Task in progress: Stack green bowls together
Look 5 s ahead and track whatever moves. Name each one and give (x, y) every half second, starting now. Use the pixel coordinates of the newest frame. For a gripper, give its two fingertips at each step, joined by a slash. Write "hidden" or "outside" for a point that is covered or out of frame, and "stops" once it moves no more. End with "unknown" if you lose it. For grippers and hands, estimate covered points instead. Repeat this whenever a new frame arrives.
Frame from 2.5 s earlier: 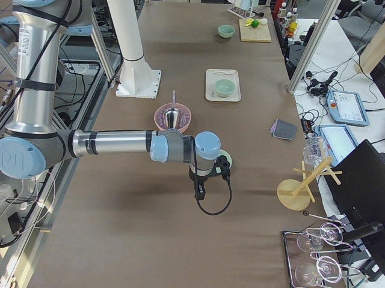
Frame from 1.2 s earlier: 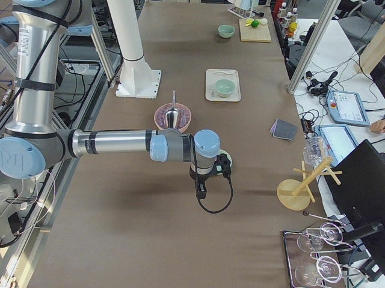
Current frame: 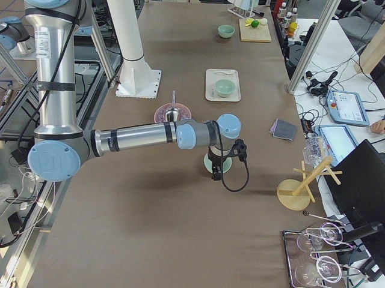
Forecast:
green bowl: (218, 162) (218, 162) (218, 162) (218, 160) (221, 149) (223, 116) (223, 93) (222, 82) (222, 76) (223, 78) (224, 81)
green bowl: (226, 31) (226, 31) (226, 31) (226, 31) (226, 31) (226, 31) (226, 31) (226, 31) (226, 31) (225, 35) (224, 39)
robot's left gripper: outside/(200, 1) outside/(200, 1) outside/(200, 1) outside/(200, 1) (203, 0)/(202, 4) (209, 10)/(208, 14) (219, 20)/(218, 24) (222, 24)/(222, 27) (222, 26)/(222, 28) (226, 27)/(226, 27) (223, 33)/(223, 33)
robot's right gripper: (211, 159)/(214, 178) (220, 159)/(224, 175) (219, 164)/(221, 178) (217, 170)/(219, 177) (222, 158)/(222, 159) (222, 125)/(222, 126) (222, 98)/(222, 99) (221, 88)/(221, 88) (219, 84)/(219, 84) (222, 84)/(221, 84) (224, 85)/(224, 85)

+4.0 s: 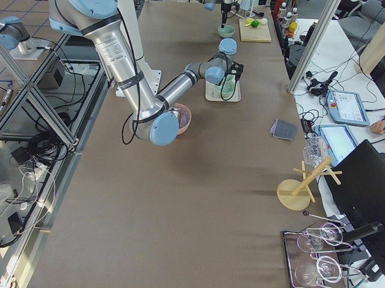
green bowl: (222, 76) (223, 78) (224, 81) (225, 83) stops
green bowl: (226, 31) (225, 35) (224, 38) (221, 45) (218, 55) (218, 65) (221, 75) (223, 79) (224, 80) stops
robot's left gripper: (222, 26)/(222, 28) (226, 27)/(226, 27) (224, 33)/(224, 33) (218, 37)/(218, 38) (214, 48)/(214, 48) (213, 64)/(213, 64) (215, 72)/(215, 72) (219, 73)/(219, 73) (222, 74)/(222, 74) (223, 69)/(226, 71) (220, 41)/(221, 44)
robot's right gripper: (219, 84)/(219, 84) (221, 84)/(221, 84) (224, 84)/(224, 85) (224, 86)/(224, 86) (227, 80)/(224, 88) (233, 87)/(228, 101) (234, 103)/(230, 119) (234, 111)/(230, 127) (233, 112)/(230, 128) (233, 112)/(230, 129) (230, 129)/(229, 146)

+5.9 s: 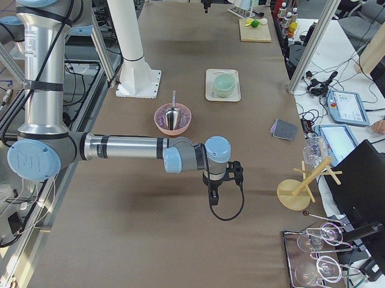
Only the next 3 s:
robot's left gripper: (209, 8)/(206, 13) (206, 2)/(205, 7) outside/(202, 3) outside/(203, 0) stops
robot's right gripper: (210, 182)/(212, 201) (201, 183)/(203, 203) (202, 183)/(204, 203) (204, 182)/(206, 201) (207, 181)/(210, 200) stops

